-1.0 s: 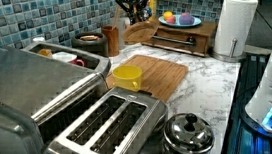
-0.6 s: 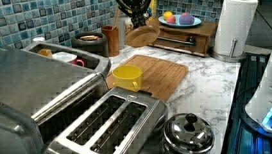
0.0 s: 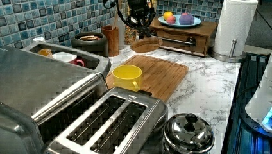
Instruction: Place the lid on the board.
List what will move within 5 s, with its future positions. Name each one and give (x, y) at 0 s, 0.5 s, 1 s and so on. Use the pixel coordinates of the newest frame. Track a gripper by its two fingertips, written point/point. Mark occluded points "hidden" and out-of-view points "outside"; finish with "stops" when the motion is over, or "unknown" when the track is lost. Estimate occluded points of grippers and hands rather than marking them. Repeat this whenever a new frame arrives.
round wooden lid with peg handle: (146, 43) (157, 49) (162, 53) (157, 57) stops
black robot gripper: (142, 38)/(149, 37) (152, 44)/(160, 43) (158, 49)/(165, 47) (147, 49)/(164, 47) (141, 42)/(161, 39) (138, 39)/(160, 36) (139, 40)/(161, 37) (140, 42)/(161, 39) (138, 43)/(159, 40) stops

